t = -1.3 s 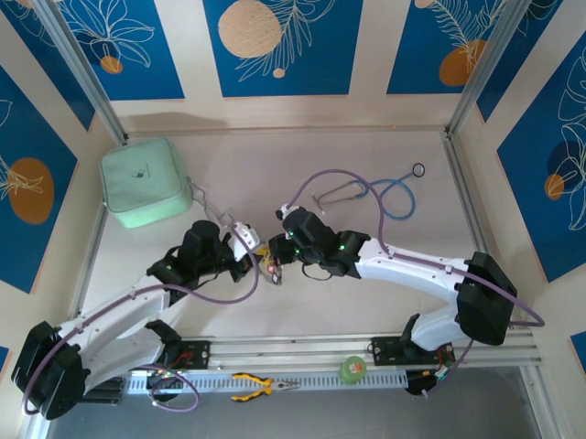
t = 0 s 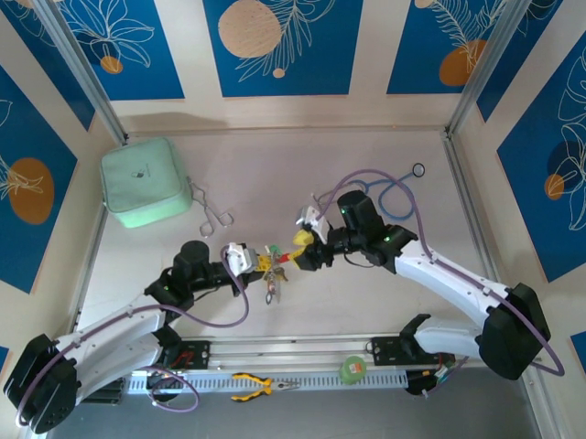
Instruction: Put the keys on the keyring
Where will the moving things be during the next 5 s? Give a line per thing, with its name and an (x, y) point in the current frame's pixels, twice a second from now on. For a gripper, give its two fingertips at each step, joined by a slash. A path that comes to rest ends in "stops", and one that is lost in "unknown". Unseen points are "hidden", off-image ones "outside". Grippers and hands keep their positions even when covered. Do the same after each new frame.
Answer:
robot's right gripper: (290, 257)/(294, 242) (280, 276)/(283, 258) (285, 266)/(289, 251) (280, 266)/(282, 257) (280, 263)/(281, 262) (289, 263)/(291, 251) (286, 261)/(287, 250) (279, 268)/(279, 260) (279, 264)/(279, 263) (276, 255)/(276, 255) (276, 261)/(276, 261)

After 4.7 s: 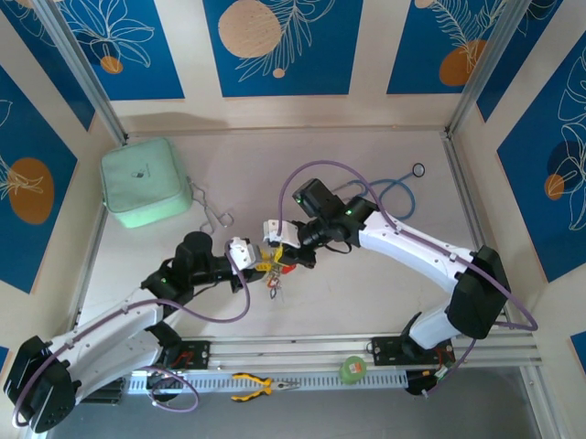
large metal keyring with tagged keys: (275, 273) (277, 272) (279, 272) (277, 271) (280, 271) (283, 267) (286, 262) (289, 259) (309, 266) stops
robot's left gripper: (269, 258)/(271, 265) (273, 261)/(273, 262) (274, 261)/(274, 262) (275, 260)/(275, 261) (274, 259)/(274, 260) (269, 250)/(275, 261) (235, 224)/(258, 243) (212, 219)/(244, 231) (203, 219)/(236, 229) (167, 213)/(204, 217) (162, 221)/(196, 222)
robot's right gripper: (276, 259)/(276, 259) (275, 260)/(275, 260) (285, 265)/(286, 251) (283, 267)/(285, 258) (283, 261)/(283, 261) (289, 259)/(289, 259) (297, 248)/(297, 248) (327, 250)/(327, 250) (349, 275)/(350, 265) (358, 223)/(374, 213) (371, 219)/(387, 216)

